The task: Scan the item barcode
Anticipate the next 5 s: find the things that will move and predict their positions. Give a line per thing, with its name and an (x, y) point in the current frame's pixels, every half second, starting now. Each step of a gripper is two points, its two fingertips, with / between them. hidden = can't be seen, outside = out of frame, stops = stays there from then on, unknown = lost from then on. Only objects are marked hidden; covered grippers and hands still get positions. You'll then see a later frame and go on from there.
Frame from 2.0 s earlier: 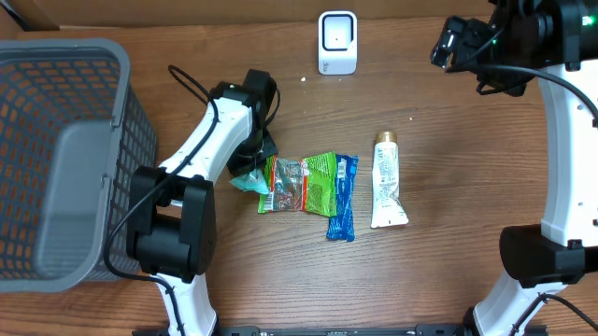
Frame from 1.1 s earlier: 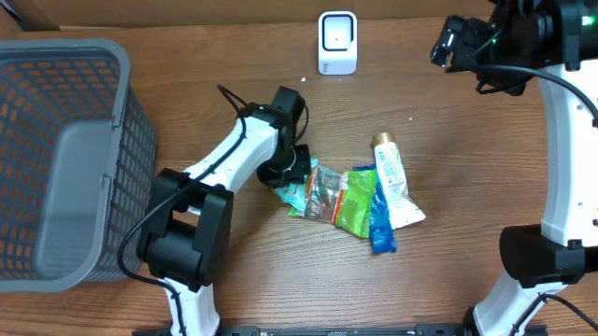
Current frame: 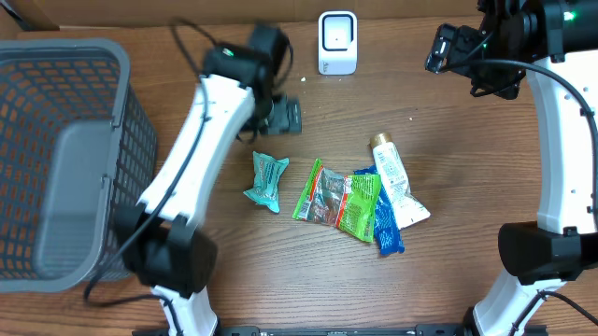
robot's left gripper: (240, 126)/(289, 119) (206, 70)/(269, 57) (211, 70)/(273, 57) (211, 70)/(273, 57) (211, 70)/(273, 57) (211, 70)/(273, 57) (211, 70)/(273, 57) (200, 70)/(262, 60) (193, 70)/(255, 59) stops
robot's right gripper: (427, 65)/(477, 83) (427, 65)/(477, 83) (427, 70)/(478, 87) (427, 70)/(478, 87) (427, 70)/(478, 87) (426, 71)/(477, 88) (371, 97)/(415, 110) (367, 131)/(411, 135) (402, 152)/(438, 153) (393, 182)/(417, 183) (392, 182)/(393, 183)

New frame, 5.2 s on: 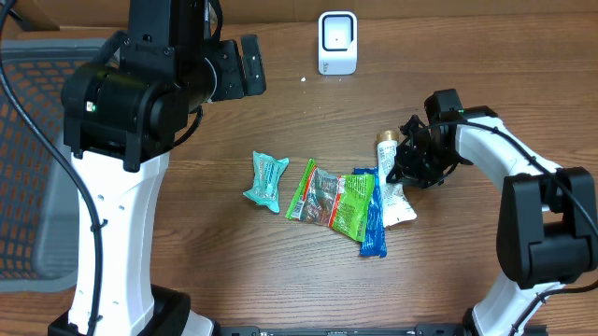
white tube with gold cap: (392, 181) (385, 117) (369, 95) (369, 77) (366, 28) hidden hidden (363, 19) (362, 31) (365, 38) (459, 101)
robot's right gripper: (390, 182)/(391, 182) (381, 115)/(382, 115) (366, 99)/(367, 99) (368, 80)/(368, 80) (364, 29)/(365, 28) (360, 22)/(361, 21) (355, 25)/(356, 24) (369, 24)/(370, 24) (366, 33)/(366, 32) (364, 51)/(365, 50) (459, 106)/(460, 107)

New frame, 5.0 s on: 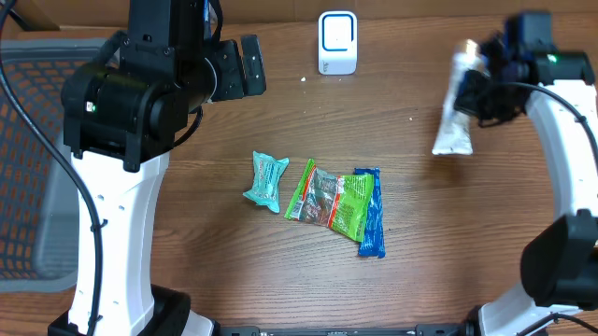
green snack bag: (331, 200) (331, 200) (331, 200) (331, 200) (331, 200) (331, 201) (338, 203) (348, 162) (353, 151) (352, 155) (346, 143)
white tube with gold cap: (459, 101) (509, 166) stops
robot's right gripper: (459, 106)/(460, 107) (506, 164)/(507, 166) (496, 127)/(514, 165) (399, 132)/(434, 148) (328, 164)/(357, 159) (318, 185)/(335, 169) (341, 189)/(342, 188) (352, 138)/(352, 138) (343, 142)/(381, 141) (345, 151)/(366, 147) (349, 153)/(349, 153)

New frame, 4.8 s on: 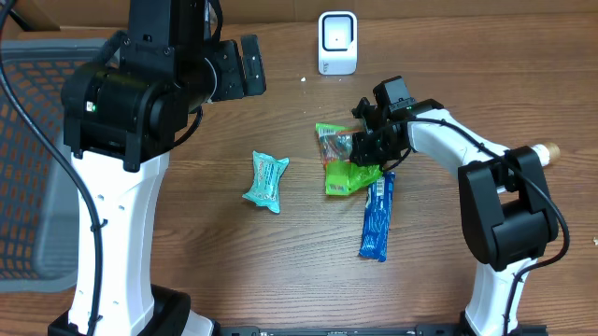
green snack bag: (349, 160) (342, 121) (346, 118) (366, 109) (367, 101) hidden hidden (361, 17) (360, 17) (358, 15) (361, 12)
robot's right gripper: (353, 161)/(353, 161) (344, 113)/(344, 113) (352, 119)/(352, 119) (376, 110)/(376, 109) (381, 79)/(381, 78) (399, 13)/(399, 13) outside (369, 12)/(369, 12) (364, 13)/(364, 13) (361, 9)/(361, 9) (370, 7)/(370, 7)

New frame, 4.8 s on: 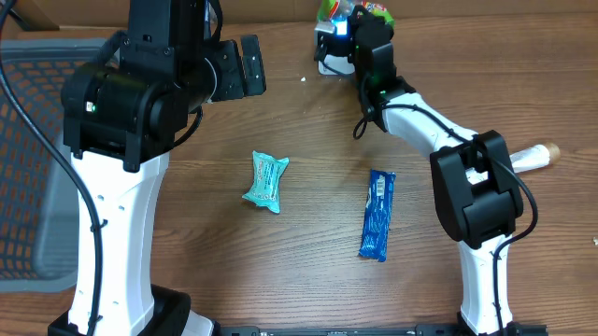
green snack bag: (356, 13) (368, 10) (365, 17) (351, 48) (351, 100) (413, 122) (475, 145) (502, 153) (506, 152) stops
white tube with gold cap: (508, 165) (508, 165) (508, 165) (508, 165) (509, 167) (511, 174) (514, 181) stops
robot's right gripper: (361, 10)/(361, 10) (374, 7)/(374, 7) (372, 14)/(372, 14) (356, 44)/(356, 44) (359, 94)/(359, 94) (478, 98)/(483, 98) (469, 117)/(499, 136) (421, 107)/(445, 125) (382, 175)/(408, 182) (390, 200)/(403, 205) (379, 202)/(390, 207)

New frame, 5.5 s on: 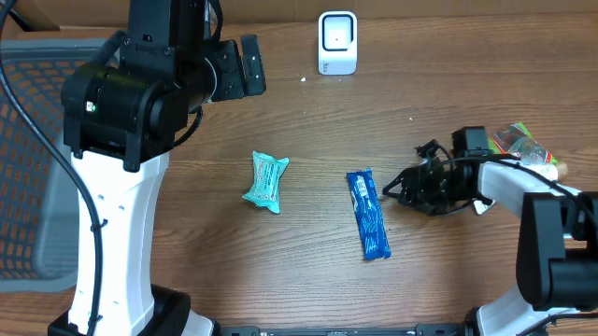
blue snack bar wrapper: (368, 215) (368, 215) (368, 215) (369, 211) (380, 188) (374, 151) (355, 118) (344, 93) (361, 44) (371, 21) (378, 6)
robot's right gripper: (385, 193)/(398, 199) (370, 202)/(382, 205) (366, 208)/(373, 210) (367, 216)/(368, 216) (378, 177)/(378, 177) (377, 142)/(377, 142) (342, 108)/(342, 108) (341, 101)/(341, 101) (360, 47)/(360, 47) outside (377, 0)/(377, 0)

